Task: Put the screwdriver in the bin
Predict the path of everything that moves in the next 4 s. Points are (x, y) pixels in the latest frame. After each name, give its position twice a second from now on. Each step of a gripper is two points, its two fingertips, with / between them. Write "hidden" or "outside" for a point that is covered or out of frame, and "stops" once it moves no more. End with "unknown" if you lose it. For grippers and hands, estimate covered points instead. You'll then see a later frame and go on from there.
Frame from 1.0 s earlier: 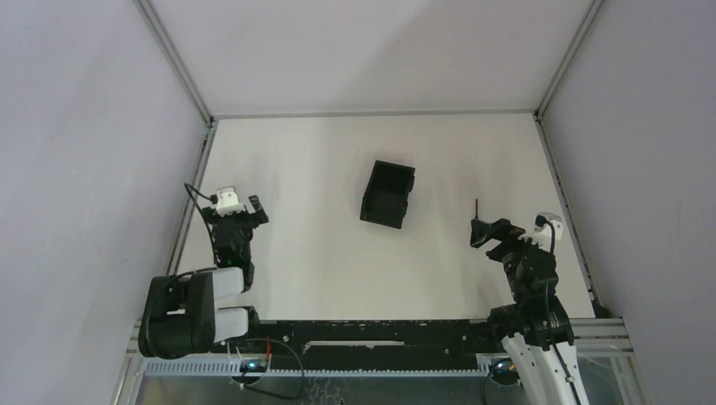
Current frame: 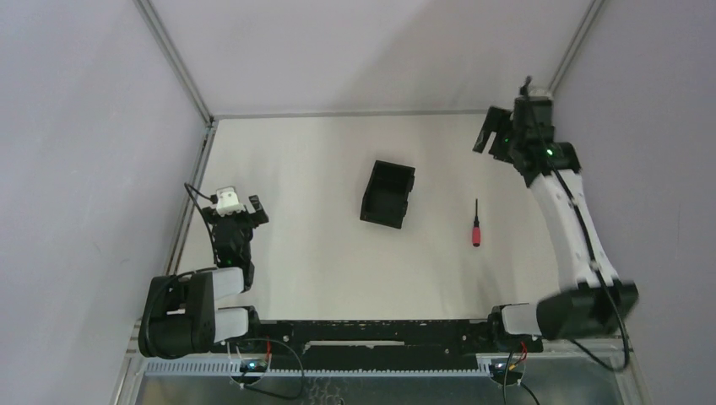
red-handled screwdriver: (475, 225) (474, 224) (478, 197) (481, 176) (391, 178) (388, 192) (387, 200) stops
right gripper: (477, 151)/(493, 156) (471, 211)/(479, 212) (474, 197)/(481, 197) (477, 175)/(483, 176) (388, 179)/(395, 178) (385, 192)/(392, 191) (383, 192)/(397, 192) (398, 183)/(417, 184) (434, 234)/(453, 236)

